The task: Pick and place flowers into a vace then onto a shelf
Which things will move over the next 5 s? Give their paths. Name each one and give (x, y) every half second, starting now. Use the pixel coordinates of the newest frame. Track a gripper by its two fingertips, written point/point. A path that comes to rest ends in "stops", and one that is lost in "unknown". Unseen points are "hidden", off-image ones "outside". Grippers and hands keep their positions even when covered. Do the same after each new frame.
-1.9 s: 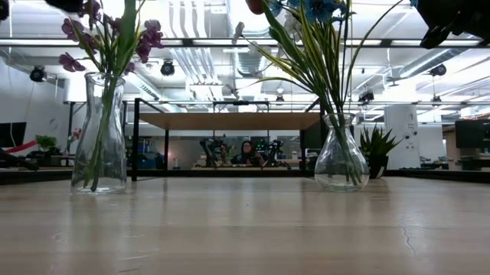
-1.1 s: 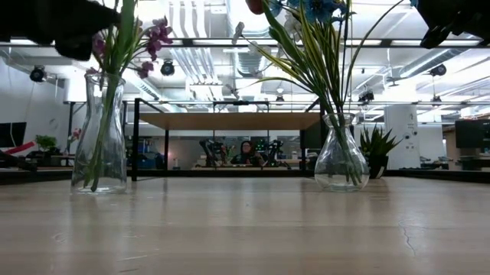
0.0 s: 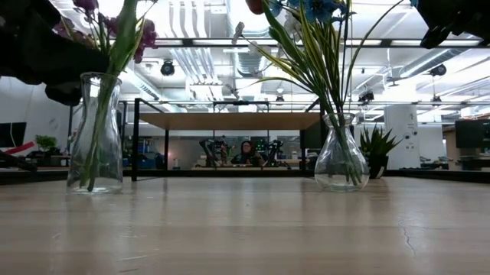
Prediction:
robot's left gripper: (111, 59)/(107, 53) (108, 34)/(95, 14) (85, 11)/outside (69, 31)/(50, 7) (59, 59)/(47, 44) (64, 89)/(64, 79) (60, 107)/(59, 99) (70, 111)/(71, 103) (84, 128)/(92, 120) (102, 108)/(111, 101) (106, 101)/(115, 95)

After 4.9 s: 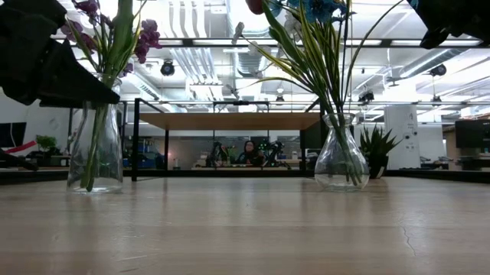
tall glass vase with purple flowers: (96, 133) (101, 130) (138, 24) (158, 27) (185, 44) (183, 70) (180, 80) (177, 89) stops
orange-pink tulip with green stem: (109, 67) (110, 63) (136, 4) (159, 4) (186, 9) (188, 37) (184, 47) (182, 57) stops
robot's left gripper: (106, 101)/(115, 94) (109, 98)/(115, 91) outside (159, 1)/outside (178, 22)/(187, 18) (179, 48)/(188, 47) (170, 65)/(181, 64) (169, 70)/(180, 69) (167, 72)/(185, 70) (165, 73)/(182, 73) (149, 79)/(166, 79)

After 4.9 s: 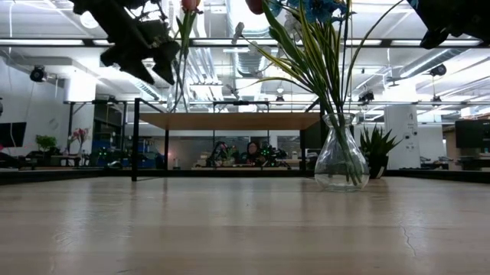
robot's left gripper: (152, 78)/(169, 78) (140, 75)/(156, 72) (151, 25)/(140, 5) (155, 41)/(153, 38) (133, 42)/(133, 42) (129, 49)/(129, 49) (129, 55)/(129, 55) (129, 56)/(129, 56) (129, 56)/(129, 56) (129, 60)/(129, 60) (129, 61)/(129, 61)
robot's right gripper: outside outside outside (402, 7)/(396, 15) (402, 50)/(386, 63) (397, 87)/(381, 99) (389, 107)/(370, 120) (363, 117)/(350, 128) (332, 133)/(328, 137) (326, 126)/(324, 131) (326, 129)/(325, 131)

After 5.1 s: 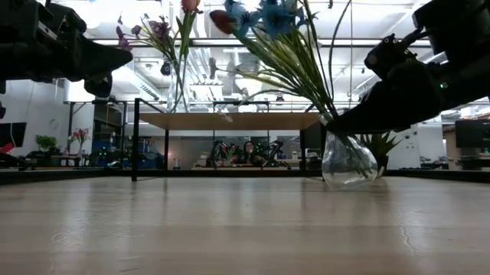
round glass vase with blue flowers: (346, 150) (301, 70) (263, 68) (257, 88) (255, 97) stops
robot's right gripper: (326, 129)/(325, 131) (299, 49)/(300, 56) (259, 47)/(263, 52) (253, 76)/(258, 79) (246, 81)/(251, 84) (246, 83)/(252, 86) (244, 83)/(254, 88) (257, 73)/(268, 79) (297, 47)/(297, 58) (362, 48)/(356, 55) (380, 57)/(380, 57)

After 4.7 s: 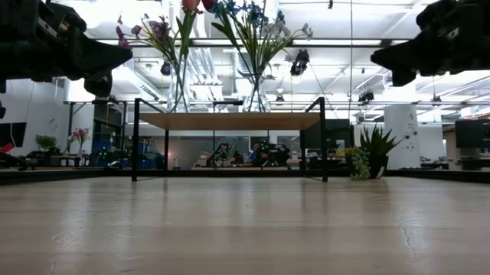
robot's left gripper: (129, 59)/(129, 59) (129, 53)/(129, 53) (123, 53)/(123, 53) (118, 64)/(118, 64) (119, 62)/(119, 62) (121, 70)/(121, 70) (123, 80)/(123, 80) (123, 87)/(123, 87) stops
robot's right gripper: (372, 56)/(369, 58) (380, 67)/(380, 67) (381, 72)/(381, 72) (379, 77)/(379, 77) (379, 80)/(379, 80) stops

